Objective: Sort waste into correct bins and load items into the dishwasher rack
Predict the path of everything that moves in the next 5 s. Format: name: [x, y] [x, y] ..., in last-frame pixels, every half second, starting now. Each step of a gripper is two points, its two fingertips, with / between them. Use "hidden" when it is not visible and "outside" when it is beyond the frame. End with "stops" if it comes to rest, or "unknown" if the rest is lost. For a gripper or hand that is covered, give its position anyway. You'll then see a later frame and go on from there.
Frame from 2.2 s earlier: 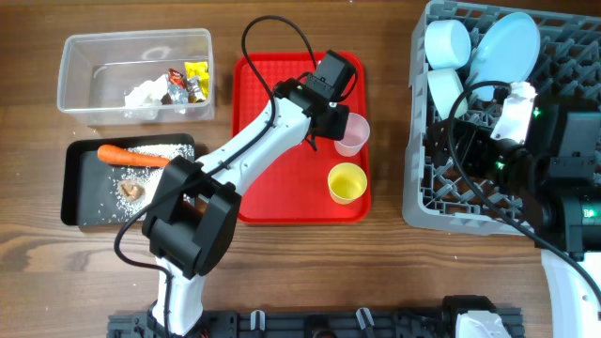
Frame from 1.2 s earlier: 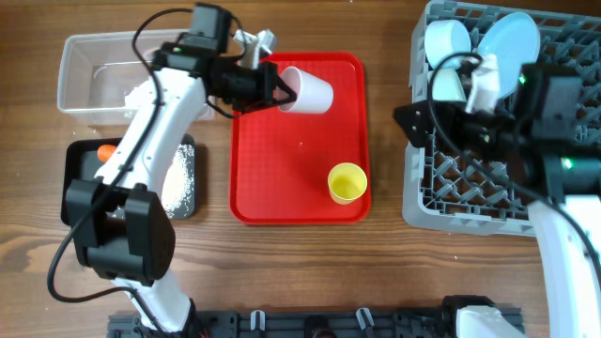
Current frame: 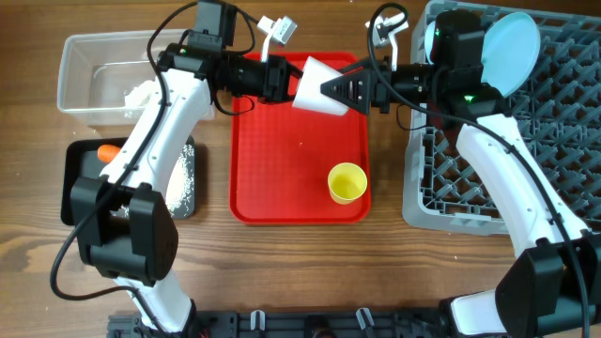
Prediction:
pale pink cup: [322, 87] [322, 81] [322, 79] [325, 75] [329, 70] [329, 70] [347, 68] [384, 63] [447, 109] [497, 147] [493, 153]
robot's left gripper: [324, 90]/[324, 90] [325, 82]/[325, 82] [321, 77]/[322, 77] [322, 77]/[322, 77] [320, 74]/[320, 74] [320, 74]/[320, 74] [318, 76]/[324, 72] [315, 76]/[326, 71] [276, 83]/[310, 74] [265, 81]/[302, 72] [265, 81]/[302, 72]
robot's right gripper: [322, 90]/[327, 80] [321, 87]/[330, 80] [322, 86]/[331, 79] [327, 85]/[336, 77] [344, 76]/[355, 70] [326, 84]/[335, 75] [327, 83]/[335, 76] [386, 67]/[398, 70] [463, 108]/[493, 121] [496, 138]/[530, 155] [484, 138]/[516, 153]

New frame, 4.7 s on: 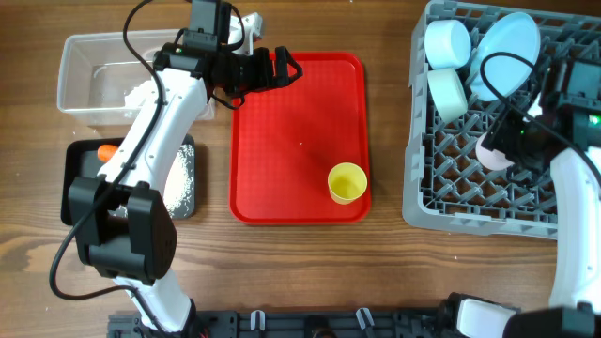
yellow cup: [347, 183] [347, 183] [347, 183] [347, 183] [347, 183] [347, 183] [347, 183] [336, 176] [331, 121] [336, 100] [342, 102]
robot's left gripper: [265, 81]/[302, 72] [265, 81]/[302, 72] [265, 81]/[302, 72] [265, 81]/[302, 72] [265, 81]/[302, 72] [277, 115]/[310, 107] [308, 157]/[343, 169] [323, 171]/[323, 171] [304, 106]/[304, 106] [318, 97]/[319, 97] [332, 105]/[332, 105]
robot's right gripper: [490, 139]/[523, 155] [482, 144]/[513, 159] [482, 144]/[512, 160] [458, 150]/[480, 159] [449, 128]/[488, 141] [446, 131]/[490, 142] [445, 134]/[490, 144] [445, 134]/[490, 145] [398, 106]/[425, 105] [359, 110]/[361, 91] [340, 111]/[339, 92]

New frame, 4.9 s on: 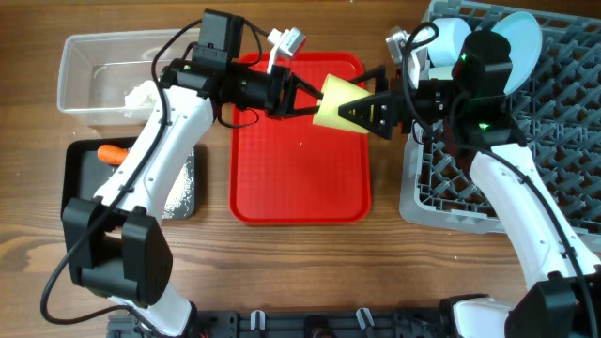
yellow cup: [344, 105] [338, 92] [338, 91] [377, 86] [416, 81] [545, 116] [560, 153] [538, 167] [524, 171] [523, 170] hidden
robot's left gripper: [332, 105]/[332, 105] [324, 93]/[324, 93] [324, 92]/[324, 91] [319, 89]/[327, 86] [287, 76]/[319, 72] [283, 75]/[316, 70] stops
robot's right gripper: [340, 112]/[339, 91] [340, 110]/[339, 92] [342, 104]/[341, 92] [386, 80]/[388, 71] [414, 87]/[432, 93] [543, 105]/[571, 127] [560, 150]/[582, 176] [529, 152]/[553, 174] [520, 151]/[558, 185] [506, 107]/[558, 140] [519, 93]/[563, 133]

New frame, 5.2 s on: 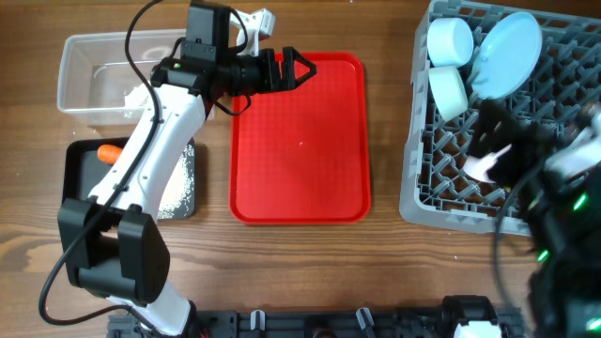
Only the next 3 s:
robot's left gripper: [282, 75]/[315, 70] [282, 75]/[315, 70] [282, 75]/[315, 70] [287, 61]/[327, 68] [185, 133]/[237, 150] [164, 170]/[215, 177] [165, 177]/[214, 181]
robot's right gripper: [482, 103]/[528, 125] [428, 171]/[461, 180] stops

